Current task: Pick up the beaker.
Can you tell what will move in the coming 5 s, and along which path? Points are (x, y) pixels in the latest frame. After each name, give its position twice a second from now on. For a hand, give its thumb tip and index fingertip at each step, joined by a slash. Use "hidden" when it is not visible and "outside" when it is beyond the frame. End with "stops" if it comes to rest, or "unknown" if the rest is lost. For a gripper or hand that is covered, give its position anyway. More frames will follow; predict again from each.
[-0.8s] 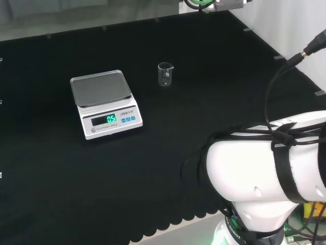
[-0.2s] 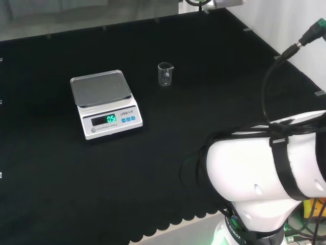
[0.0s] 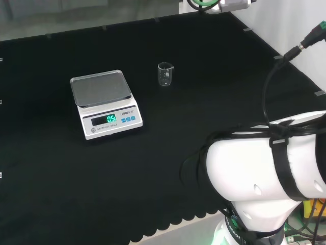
white and black robot hand: outside (159, 3)/(190, 1) (158, 12)/(186, 7) (152, 19)/(179, 11) (144, 23)/(169, 12) (143, 32)/(164, 19) (146, 43)/(165, 29) (148, 53)/(165, 38) (147, 61)/(165, 46) (147, 69)/(165, 54) (152, 76)/(167, 61)

